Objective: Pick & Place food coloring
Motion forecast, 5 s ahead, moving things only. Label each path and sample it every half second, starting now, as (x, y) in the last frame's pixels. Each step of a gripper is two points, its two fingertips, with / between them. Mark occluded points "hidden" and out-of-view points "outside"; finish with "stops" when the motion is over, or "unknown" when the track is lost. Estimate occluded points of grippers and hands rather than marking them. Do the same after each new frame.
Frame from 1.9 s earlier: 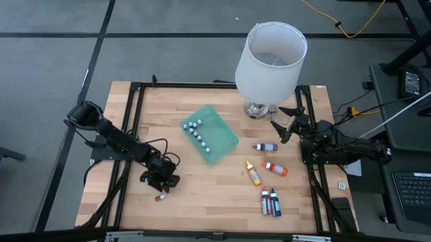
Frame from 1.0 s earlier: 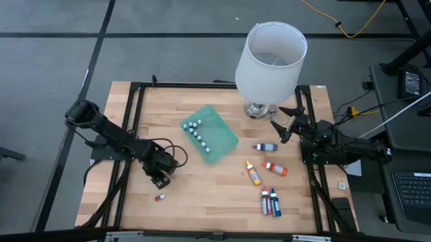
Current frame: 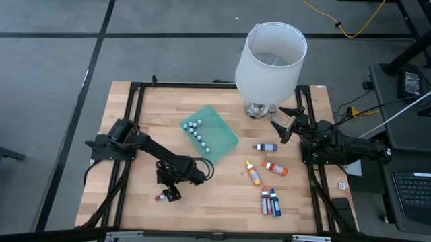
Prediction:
robot's left gripper: (159, 184)/(162, 194) (162, 188)/(165, 199) (161, 190)/(164, 200) (161, 192)/(165, 202) (162, 194)/(164, 201) (163, 198)/(164, 200) (164, 198)/(165, 200) (171, 189)/(172, 190) (173, 183)/(174, 184) (173, 181)/(176, 187) (168, 184)/(172, 193)

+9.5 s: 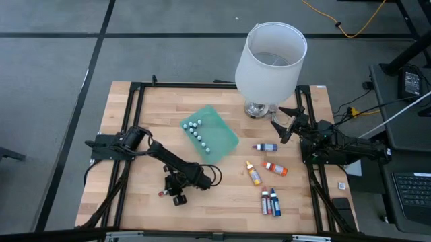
small red food coloring bottle: (164, 192) hidden hidden hidden hidden hidden hidden hidden hidden hidden (205, 131)
robot's left gripper: (167, 191)/(168, 194) (171, 185)/(172, 188) (170, 183)/(170, 186) (193, 157)/(193, 160) (209, 127)/(210, 129) (208, 122)/(210, 124) (207, 123)/(209, 125) (205, 126)/(208, 128) (203, 123)/(209, 129) (195, 122)/(203, 131) (178, 124)/(181, 134)

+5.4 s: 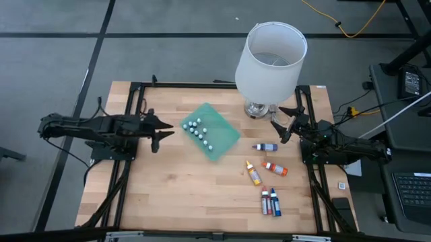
robot's left gripper: (174, 127)/(175, 132) (173, 136)/(172, 136) (170, 129)/(170, 129) (170, 124)/(170, 124) stops
robot's right gripper: (271, 121)/(279, 108) (271, 121)/(279, 108) (271, 121)/(279, 108) (271, 121)/(279, 108) (271, 121)/(279, 108) (271, 121)/(279, 108) (271, 121)/(279, 108) (273, 123)/(278, 111) (269, 127)/(272, 118) (264, 148)/(267, 141) (256, 160)/(261, 151)

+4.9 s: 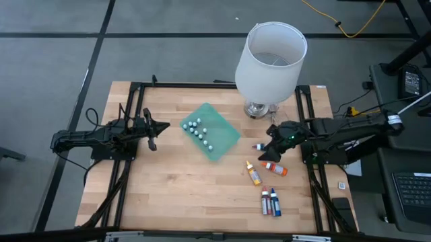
robot's right gripper: (258, 159)/(263, 151) (253, 162)/(258, 148) (246, 160)/(249, 144) (254, 157)/(255, 141) (250, 151)/(251, 135) (252, 147)/(254, 132) (257, 153)/(259, 137) (260, 155)/(260, 140) stops

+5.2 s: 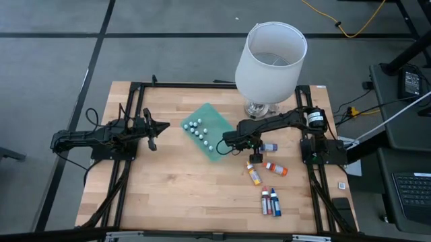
robot's right gripper: (260, 157)/(259, 141) (260, 156)/(260, 142) (260, 155)/(260, 144) (260, 152)/(260, 145) (262, 151)/(262, 146) (259, 148)/(260, 143) (221, 138)/(223, 134) (202, 127)/(205, 123) (198, 113)/(202, 110) (201, 107)/(205, 105) (203, 107)/(207, 105)

